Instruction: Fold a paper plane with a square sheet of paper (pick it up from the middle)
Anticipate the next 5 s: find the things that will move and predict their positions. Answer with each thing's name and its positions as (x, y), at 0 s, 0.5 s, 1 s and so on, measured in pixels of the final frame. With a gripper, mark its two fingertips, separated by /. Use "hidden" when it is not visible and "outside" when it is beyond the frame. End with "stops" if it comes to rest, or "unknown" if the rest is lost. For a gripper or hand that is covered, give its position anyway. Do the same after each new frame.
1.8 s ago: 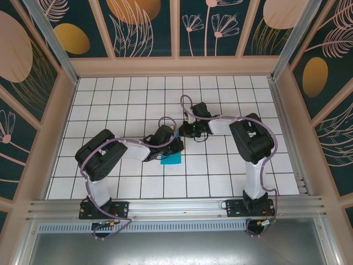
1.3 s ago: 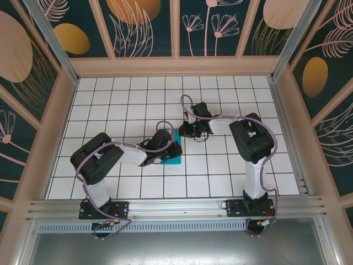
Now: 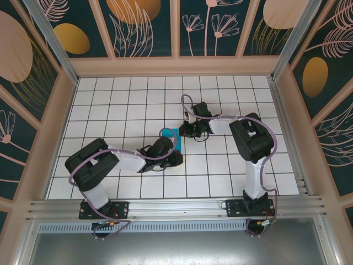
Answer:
robot's left gripper: (182, 160)/(182, 160) (180, 164)/(181, 164) (152, 137)/(162, 132) (131, 144)/(144, 132) (127, 145)/(139, 132) (128, 147)/(140, 134) (132, 146)/(145, 135) (135, 145)/(148, 134) (136, 145)/(149, 134) stops
robot's right gripper: (179, 134)/(179, 134) (179, 134)/(179, 134) (178, 132)/(184, 133) (161, 146)/(175, 144) (160, 158)/(176, 153) (163, 157)/(176, 153) (164, 156)/(176, 153) (163, 156)/(176, 153) (161, 158)/(177, 153) (164, 159)/(177, 154) (165, 156)/(177, 153)

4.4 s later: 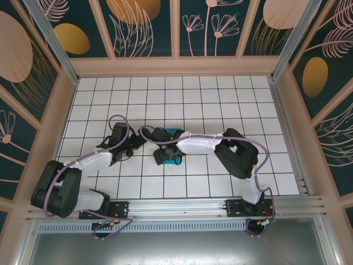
robot's left gripper: (136, 146)/(149, 135) (137, 146)/(149, 135) (140, 146)/(152, 135) (140, 146)/(152, 136) (153, 145)/(157, 142) (163, 150)/(164, 150) (165, 152)/(165, 152) (165, 152)/(166, 152) (170, 153)/(171, 152) (176, 147)/(176, 147) (175, 148)/(176, 147)
robot's right gripper: (162, 160)/(177, 153) (165, 156)/(177, 153) (165, 156)/(177, 153) (166, 156)/(177, 154) (167, 155)/(177, 153) (168, 154)/(177, 153) (171, 145)/(182, 146) (177, 141)/(182, 141) (179, 143)/(182, 144) (179, 143)/(182, 144) (184, 136)/(190, 138)

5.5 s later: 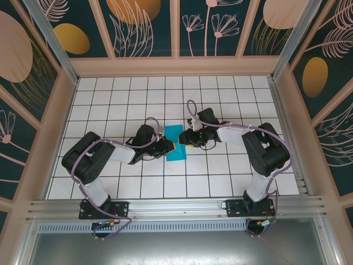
robot's left gripper: (175, 148)/(175, 147) (175, 147)/(175, 147) (175, 147)/(175, 147) (175, 147)/(175, 147) (176, 144)/(178, 143) stops

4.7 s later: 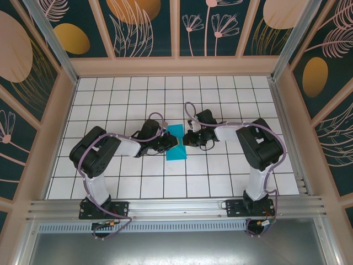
robot's right gripper: (183, 143)/(183, 143) (183, 143)/(183, 143) (183, 143)/(183, 143) (183, 143)/(183, 143) (184, 136)/(186, 137) (179, 148)/(179, 148) (180, 153)/(180, 153) (181, 153)/(181, 153) (182, 154)/(182, 154) (179, 151)/(179, 151) (182, 154)/(183, 154)

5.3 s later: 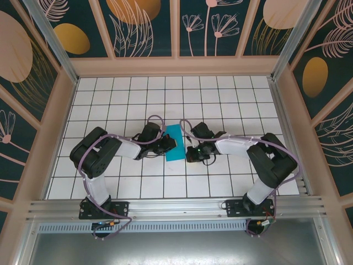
robot's left gripper: (175, 145)/(176, 145) (175, 145)/(175, 145) (174, 145)/(174, 144) (178, 146)/(178, 146) (179, 150)/(179, 150) (179, 150)/(180, 150) (178, 149)/(179, 149) (164, 142)/(164, 142) (172, 135)/(172, 135) (177, 144)/(178, 144) (169, 141)/(169, 141)
robot's right gripper: (188, 159)/(188, 159) (185, 150)/(185, 150) (183, 154)/(183, 154) stops

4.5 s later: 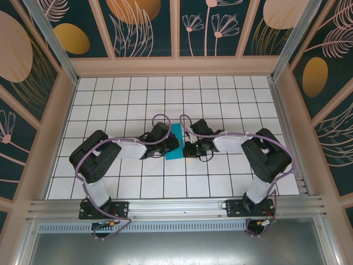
robot's left gripper: (177, 144)/(178, 144) (169, 141)/(169, 141) (160, 137)/(161, 137) (160, 140)/(165, 137) (161, 141)/(171, 132) (161, 144)/(171, 134) (165, 146)/(173, 137) (171, 141)/(176, 136) (170, 143)/(175, 138) (171, 141)/(175, 138) (174, 139)/(174, 139)
robot's right gripper: (185, 155)/(185, 155) (185, 155)/(185, 155) (185, 155)/(185, 155) (183, 140)/(189, 142) (183, 140)/(189, 141) (180, 141)/(183, 142) (181, 138)/(181, 138) (183, 137)/(183, 137) (183, 137)/(183, 137) (183, 137)/(184, 137) (189, 120)/(198, 124)

